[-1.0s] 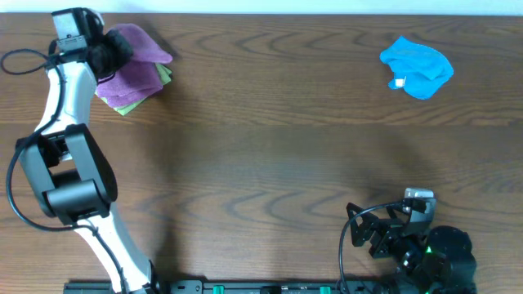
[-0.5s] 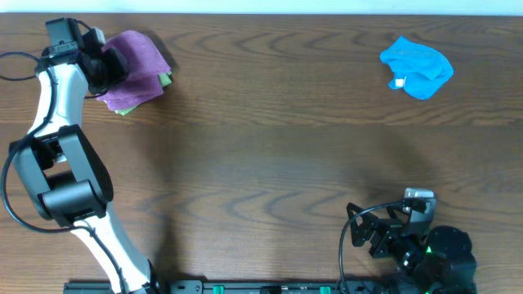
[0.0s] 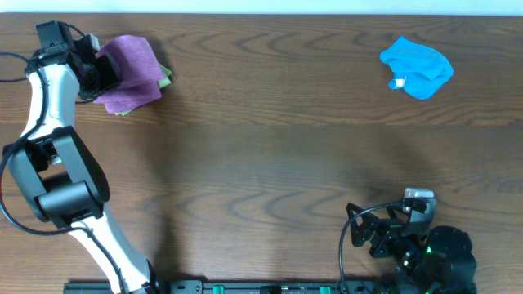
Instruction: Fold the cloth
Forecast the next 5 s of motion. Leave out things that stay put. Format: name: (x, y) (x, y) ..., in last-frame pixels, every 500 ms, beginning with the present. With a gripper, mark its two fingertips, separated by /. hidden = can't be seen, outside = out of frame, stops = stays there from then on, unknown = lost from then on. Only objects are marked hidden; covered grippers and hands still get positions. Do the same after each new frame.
robot's left gripper: (116, 80)/(121, 77) (93, 78)/(118, 68) (102, 53)/(103, 52) (130, 62)/(130, 62) (126, 58)/(127, 57) (98, 59)/(133, 45) (94, 62)/(132, 47) (114, 119)/(155, 115) (137, 174)/(177, 177) (147, 200)/(186, 206) (139, 210)/(179, 212)

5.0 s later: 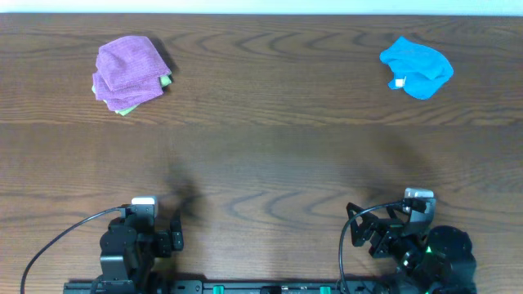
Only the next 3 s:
robot's right gripper: (350, 206)/(386, 205) (350, 206)/(386, 205) (355, 204)/(392, 206) (365, 200)/(406, 202) (363, 204)/(403, 205) stops

